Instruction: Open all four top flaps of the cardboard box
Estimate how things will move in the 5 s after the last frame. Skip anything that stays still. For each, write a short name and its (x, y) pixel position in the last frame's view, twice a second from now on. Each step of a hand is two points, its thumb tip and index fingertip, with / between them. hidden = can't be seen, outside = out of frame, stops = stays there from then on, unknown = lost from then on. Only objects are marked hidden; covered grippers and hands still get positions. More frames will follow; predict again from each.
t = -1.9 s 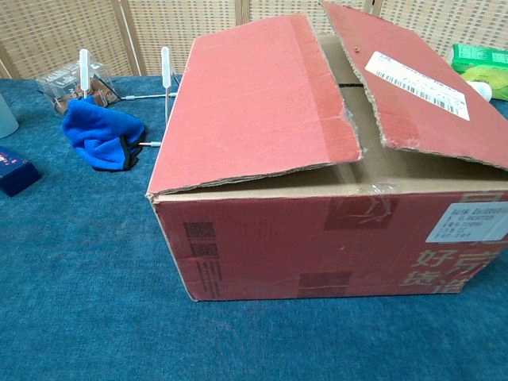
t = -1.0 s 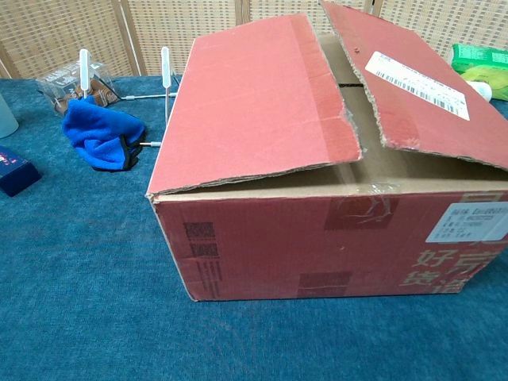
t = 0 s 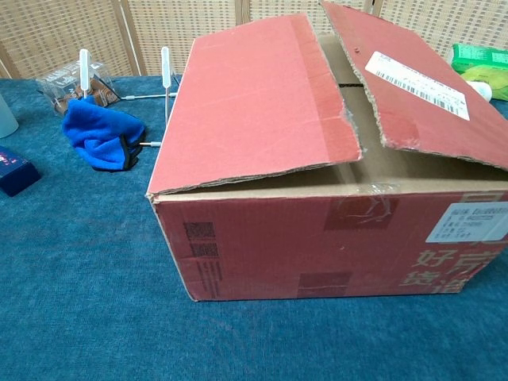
right robot hand: outside (506, 163)/(398, 16) (478, 161)/(359, 3) (438, 170)/(325, 10) (404, 165)/(302, 22) (403, 124)/(308, 13) (440, 69)/(354, 2) (477, 41)/(406, 0) outside outside outside

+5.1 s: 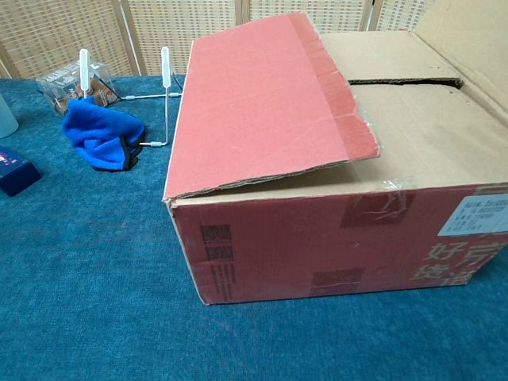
right robot hand: outside outside outside outside (463, 134)/(374, 27) (405, 133)/(314, 15) (370, 137)/(276, 5) (335, 141)/(242, 5) (304, 112)/(220, 0) (259, 64)/(182, 0) (187, 8)/(119, 0)

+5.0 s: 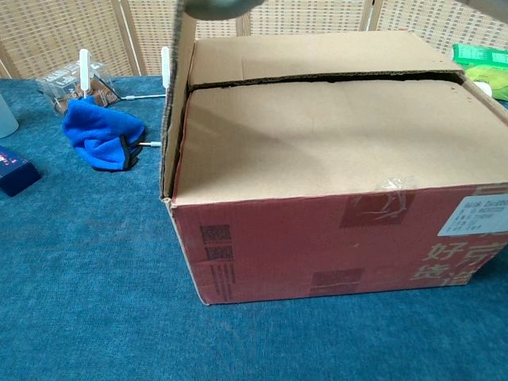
right robot hand: (187, 8)/(119, 0) outside outside outside outside outside (42, 6)/(8, 0) (67, 15)/(26, 0) (103, 25)/(56, 0) (140, 40)/(90, 0) (254, 41)/(198, 0)

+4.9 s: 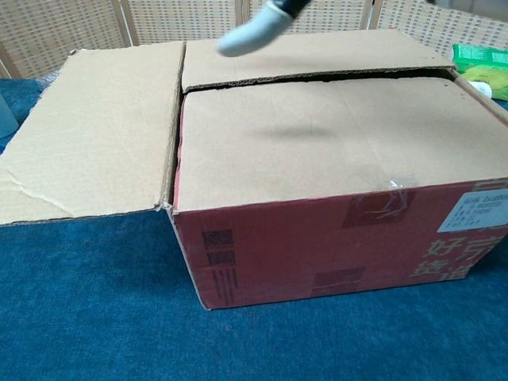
red cardboard box: (332, 160) (332, 160) (332, 160) (332, 160) (332, 160) (332, 160) (332, 160) (332, 160) (334, 161) (341, 163) (345, 164)
left robot hand: outside outside outside outside (51, 79)/(64, 3) (97, 107)/(125, 21) (121, 113)/(155, 22) (132, 106)/(166, 13) (163, 93)/(198, 3) (192, 89)/(232, 0) (215, 97)/(263, 0)
right robot hand: (220, 48)/(167, 0) (383, 20)/(324, 0) (497, 23)/(444, 0) outside outside outside outside outside outside outside outside

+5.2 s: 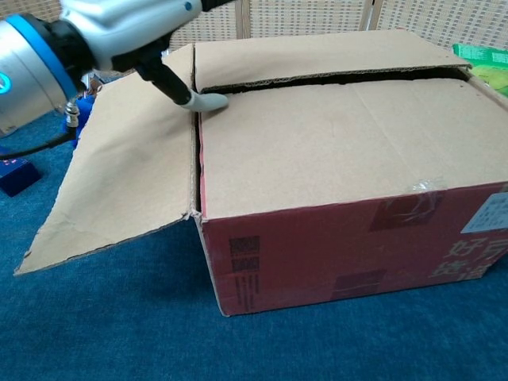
left robot hand: (226, 101)/(277, 0) (237, 78)/(289, 0) (235, 32)/(286, 0) outside outside outside outside (242, 34)/(283, 5) (246, 71)/(284, 21) (273, 77)/(305, 33) (279, 75)/(312, 27)

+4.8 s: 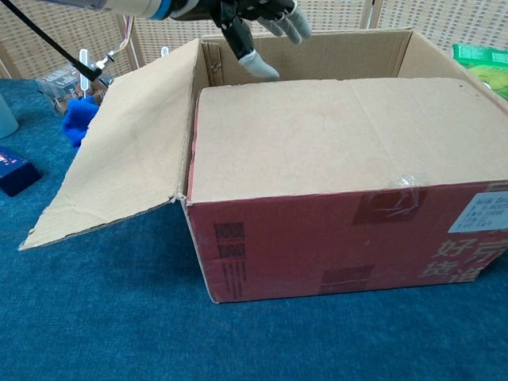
left robot hand: (277, 77)/(308, 35) (283, 72)/(317, 15) (280, 84)/(321, 19) (282, 98)/(328, 30) (284, 78)/(333, 18) (282, 40)/(332, 0) outside outside outside outside (389, 91)/(441, 28)

